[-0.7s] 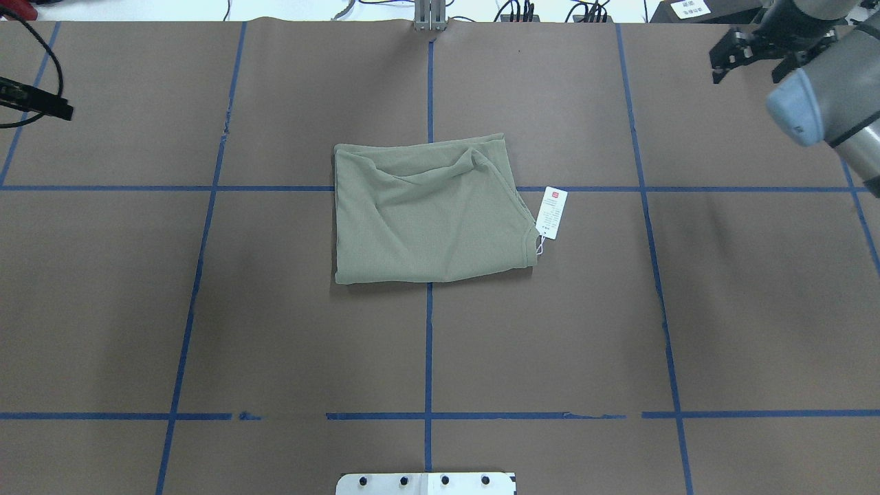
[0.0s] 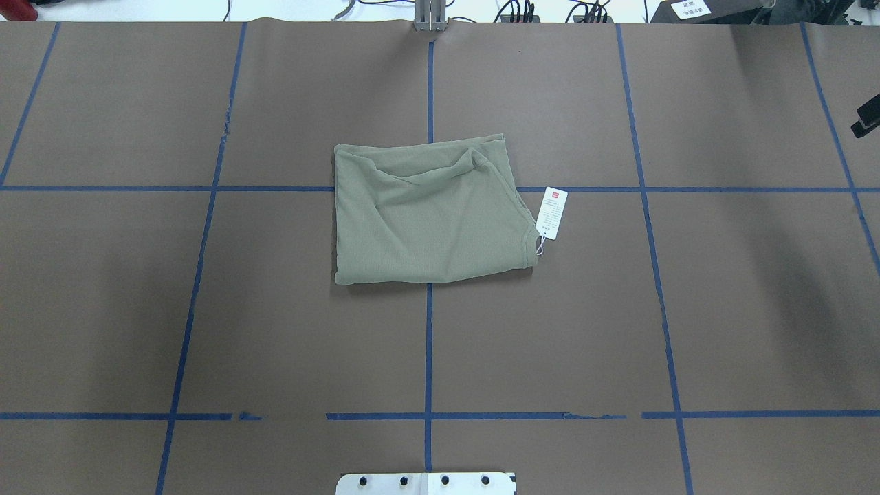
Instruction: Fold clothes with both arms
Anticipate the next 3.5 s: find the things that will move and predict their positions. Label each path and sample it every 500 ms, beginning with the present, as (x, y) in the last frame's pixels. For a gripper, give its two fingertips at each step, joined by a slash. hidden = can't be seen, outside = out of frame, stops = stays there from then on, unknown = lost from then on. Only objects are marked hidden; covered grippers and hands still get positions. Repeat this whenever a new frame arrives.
robot's right gripper: (868, 142)/outside outside outside outside outside stops

